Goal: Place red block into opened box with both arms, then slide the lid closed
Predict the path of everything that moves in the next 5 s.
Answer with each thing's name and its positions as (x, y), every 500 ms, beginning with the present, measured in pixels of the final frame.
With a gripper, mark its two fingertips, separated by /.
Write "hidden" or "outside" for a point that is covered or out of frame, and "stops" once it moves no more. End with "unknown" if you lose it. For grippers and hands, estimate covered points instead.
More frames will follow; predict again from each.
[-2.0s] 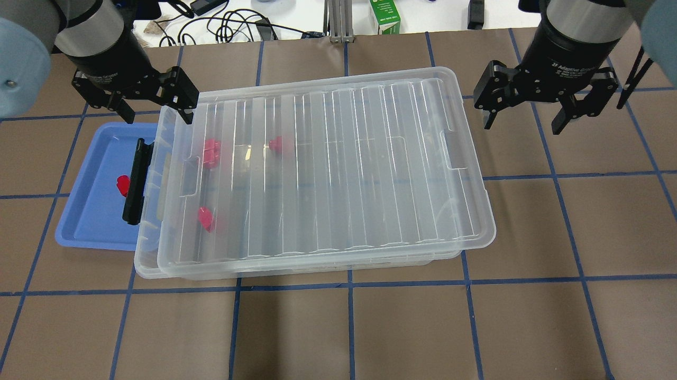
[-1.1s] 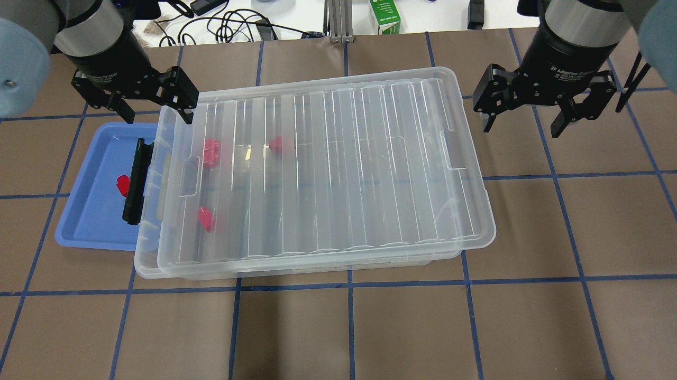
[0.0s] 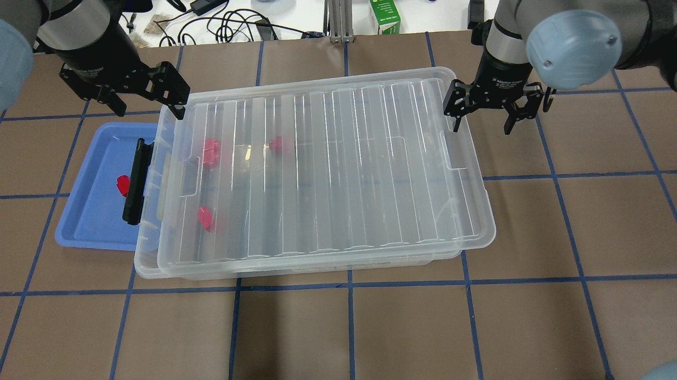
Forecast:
clear plastic lid: (322, 167) (324, 166) (330, 166) (339, 165) (359, 164) (378, 162) (390, 162) (403, 162) (413, 161) stops
red block: (125, 186) (125, 186) (125, 186) (125, 186) (125, 186) (125, 186) (125, 186) (125, 186) (120, 184) (100, 159) (80, 138)
robot's left gripper: (126, 112)/(180, 114) (125, 113)/(179, 115) (108, 110)/(161, 112) (59, 132)/(109, 126) (53, 151)/(95, 144) (83, 179)/(120, 173) (101, 188)/(135, 180) (108, 188)/(138, 178) (119, 185)/(132, 179) (95, 158)/(109, 153) (70, 134)/(86, 128)
robot's right gripper: (457, 128)/(505, 131) (461, 130)/(507, 132) (467, 133)/(512, 135) (475, 133)/(519, 134) (493, 130)/(538, 132) (513, 129)/(558, 129) (527, 128)/(572, 128) (534, 128)/(579, 127) (546, 130)/(592, 128) (551, 129)/(597, 128) (554, 124)/(602, 123)

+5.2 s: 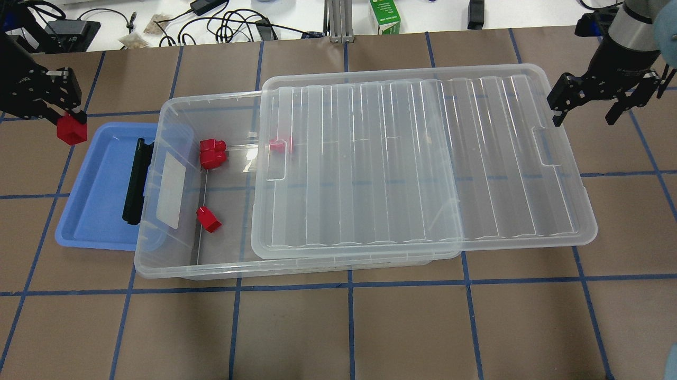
red block: (72, 129) (146, 134) (189, 161) (207, 179) (216, 189) stops
robot's left gripper: (68, 126)/(86, 121) (150, 126)/(167, 126) (186, 153)/(201, 155) (204, 175)/(218, 175) (200, 173)/(227, 172) (184, 148)/(221, 148) (155, 134)/(201, 135) (123, 124)/(177, 121) (142, 127)/(196, 125) (146, 127)/(199, 125) (142, 120)/(195, 118)
robot's right gripper: (557, 123)/(607, 121) (578, 121)/(635, 119) (596, 122)/(659, 120) (602, 123)/(667, 120) (601, 125)/(666, 122) (598, 127)/(662, 124) (598, 128)/(663, 125) (602, 134)/(662, 130) (596, 130)/(651, 124) (590, 130)/(639, 126) (580, 139)/(626, 137)

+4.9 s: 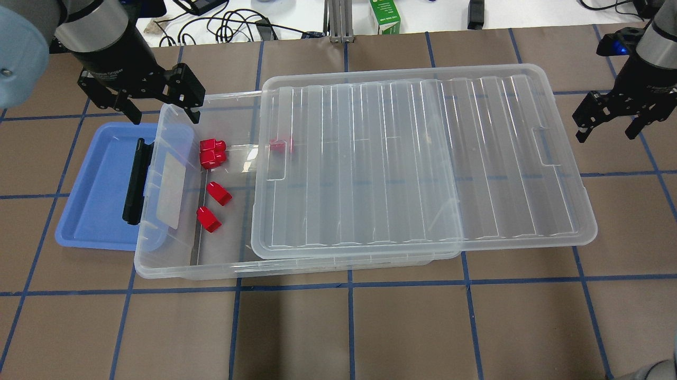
clear plastic lid: (418, 161) (418, 161) (416, 161) (411, 160) (402, 160) (391, 160) (381, 160) (367, 160) (358, 158) (352, 158) (347, 159)
robot's right gripper: (581, 138)/(627, 135) (574, 146)/(619, 144) (567, 145)/(611, 145) (558, 143)/(603, 144) (549, 142)/(593, 144) (536, 144)/(580, 144) (528, 146)/(571, 145) (518, 150)/(561, 148) (508, 156)/(550, 153) (506, 160)/(548, 157) (498, 163)/(540, 159)

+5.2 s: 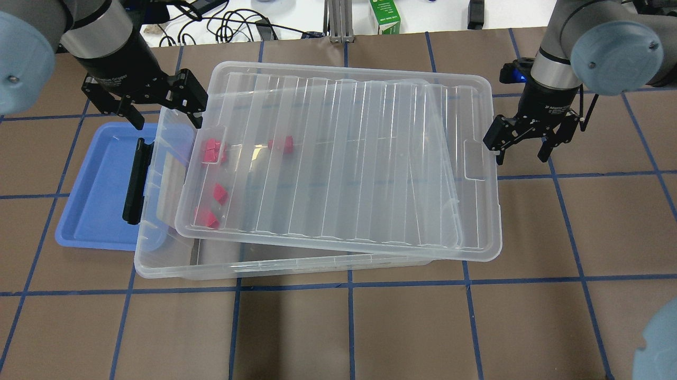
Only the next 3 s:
robot's right gripper: (497, 164)/(539, 160) (497, 164)/(539, 159) (491, 166)/(533, 161) (496, 157)/(539, 151) (515, 141)/(567, 135) (518, 135)/(582, 142) (497, 147)/(563, 157)

